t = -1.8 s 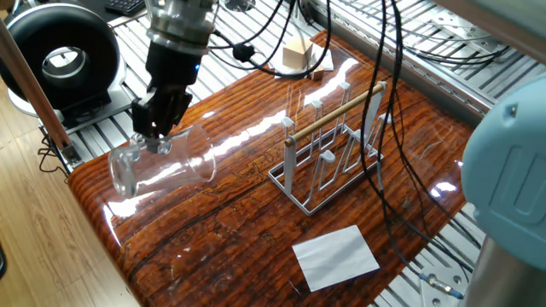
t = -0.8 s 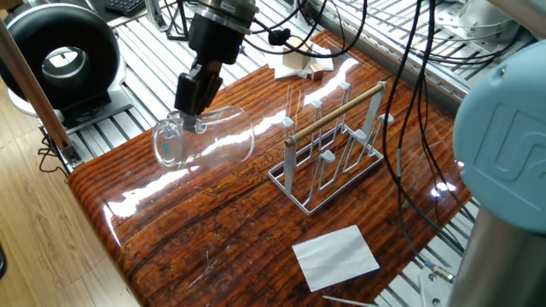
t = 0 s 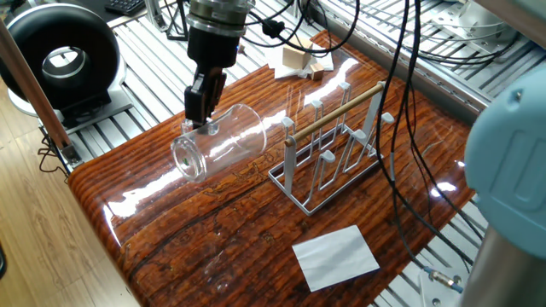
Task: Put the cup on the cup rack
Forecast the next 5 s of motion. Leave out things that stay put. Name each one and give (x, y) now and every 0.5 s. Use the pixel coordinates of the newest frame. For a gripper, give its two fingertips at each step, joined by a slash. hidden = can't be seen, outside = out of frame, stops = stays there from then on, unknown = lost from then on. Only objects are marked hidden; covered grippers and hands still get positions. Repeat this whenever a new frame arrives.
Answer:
clear glass mug: (218, 142) (225, 138) (226, 129) (225, 120) (224, 110) (241, 112) (255, 113) (261, 113) stops
gripper: (200, 133)/(200, 133) (212, 127)/(212, 126) (208, 125)/(208, 125) (199, 120)/(199, 120) (205, 104)/(205, 104) (221, 104)/(221, 104) (230, 107)/(230, 107) (237, 108)/(237, 108) stops

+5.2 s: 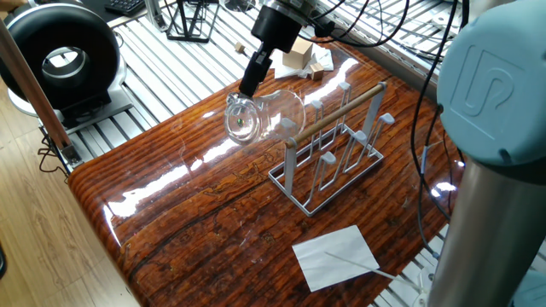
clear glass mug: (264, 116) (277, 122) (280, 123) (281, 122) (280, 122) (279, 121) (277, 120) (277, 116) (276, 113) (281, 109) (284, 107)
gripper: (238, 111)/(238, 111) (252, 114)/(252, 114) (257, 114)/(257, 114) (257, 113)/(258, 113) (258, 113)/(258, 112) (258, 112)/(258, 112) (257, 111)/(257, 111) (255, 111)/(255, 111) (252, 104)/(252, 104) (255, 100)/(255, 100) (258, 98)/(258, 98)

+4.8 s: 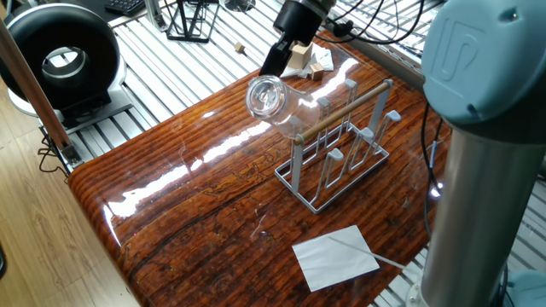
clear glass mug: (283, 107) (285, 107) (285, 107) (287, 110) (287, 112) (286, 112) (287, 113) (288, 116) (287, 120) (287, 124) (287, 128)
gripper: (256, 99)/(256, 99) (259, 98)/(259, 98) (258, 99)/(258, 99) (261, 101)/(260, 102) (261, 102)/(261, 102) (260, 102)/(260, 102) (260, 102)/(260, 102) (264, 105)/(264, 105) (261, 110)/(261, 110) (260, 113)/(260, 113) (262, 115)/(262, 115)

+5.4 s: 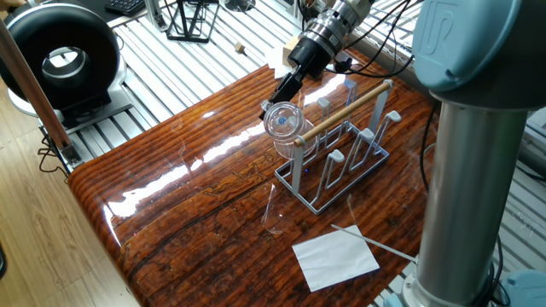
clear glass mug: (288, 130) (289, 132) (291, 135) (291, 136) (291, 137) (292, 140) (292, 143) stops
gripper: (264, 118)/(264, 118) (265, 120)/(265, 120) (265, 122)/(265, 122) (265, 123)/(265, 123) (265, 125)/(265, 125) (266, 128)/(266, 128) (266, 131)/(266, 131) stops

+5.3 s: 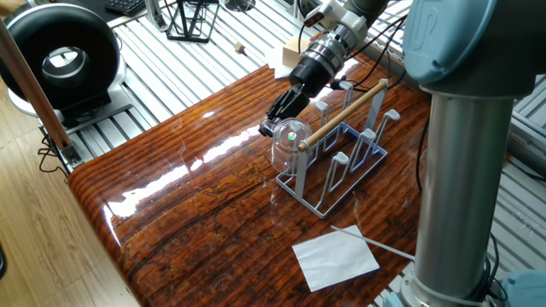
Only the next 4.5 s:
gripper: (271, 132)/(263, 132) (275, 134)/(268, 133) (278, 133)/(270, 132) (282, 130)/(273, 129) (289, 124)/(279, 124) (296, 118)/(288, 118) (304, 109)/(300, 108) (308, 101)/(307, 100) (313, 83)/(313, 83) (307, 70)/(307, 70)

